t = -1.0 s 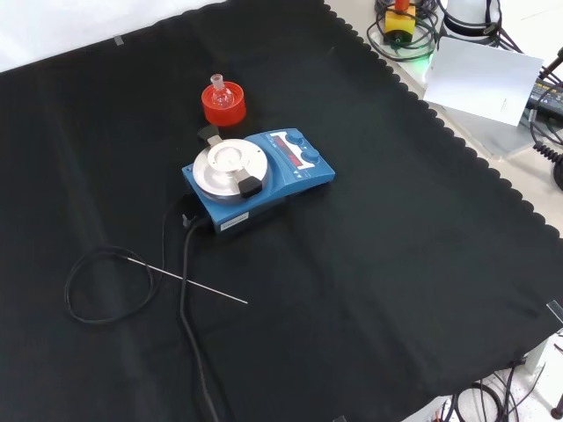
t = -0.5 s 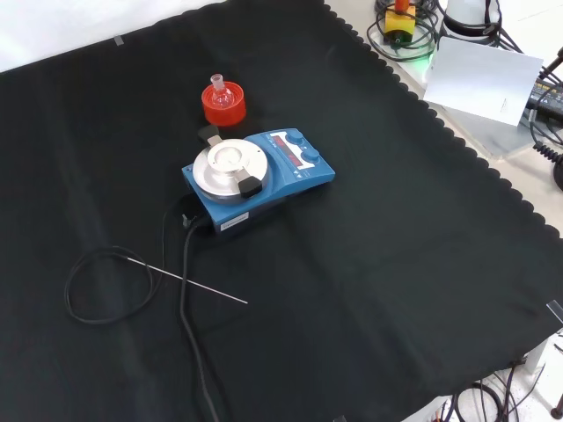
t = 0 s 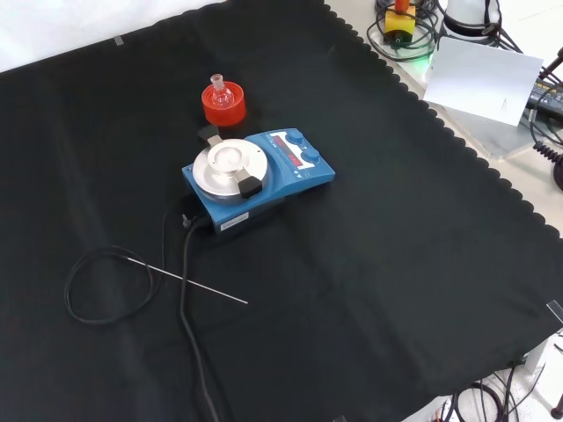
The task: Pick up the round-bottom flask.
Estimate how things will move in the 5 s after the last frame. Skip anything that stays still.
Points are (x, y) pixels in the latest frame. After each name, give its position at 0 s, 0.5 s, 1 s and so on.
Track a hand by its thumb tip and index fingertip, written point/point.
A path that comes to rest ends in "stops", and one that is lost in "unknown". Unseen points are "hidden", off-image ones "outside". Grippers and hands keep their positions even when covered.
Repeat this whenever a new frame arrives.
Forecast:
robot hand: outside outside outside outside outside (231, 48)/(192, 38) (231, 65)/(196, 59) (232, 71)/(197, 65) (233, 77)/(199, 72) (231, 80)/(199, 75) (229, 83)/(197, 78)

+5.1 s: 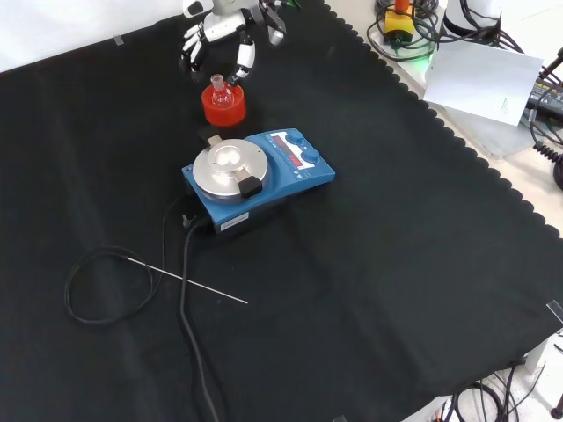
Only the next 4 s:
glass round-bottom flask: (222, 94) (222, 94) (222, 94) (222, 94) (221, 94) (221, 94) (220, 93) (219, 90) (217, 78)
robot hand: (229, 84)/(197, 78) (230, 85)/(199, 81) (230, 86)/(202, 82) (225, 82)/(203, 79) (224, 83)/(203, 79) (225, 86)/(202, 81) (226, 87)/(202, 82) (226, 84)/(203, 79) (225, 70)/(202, 66)

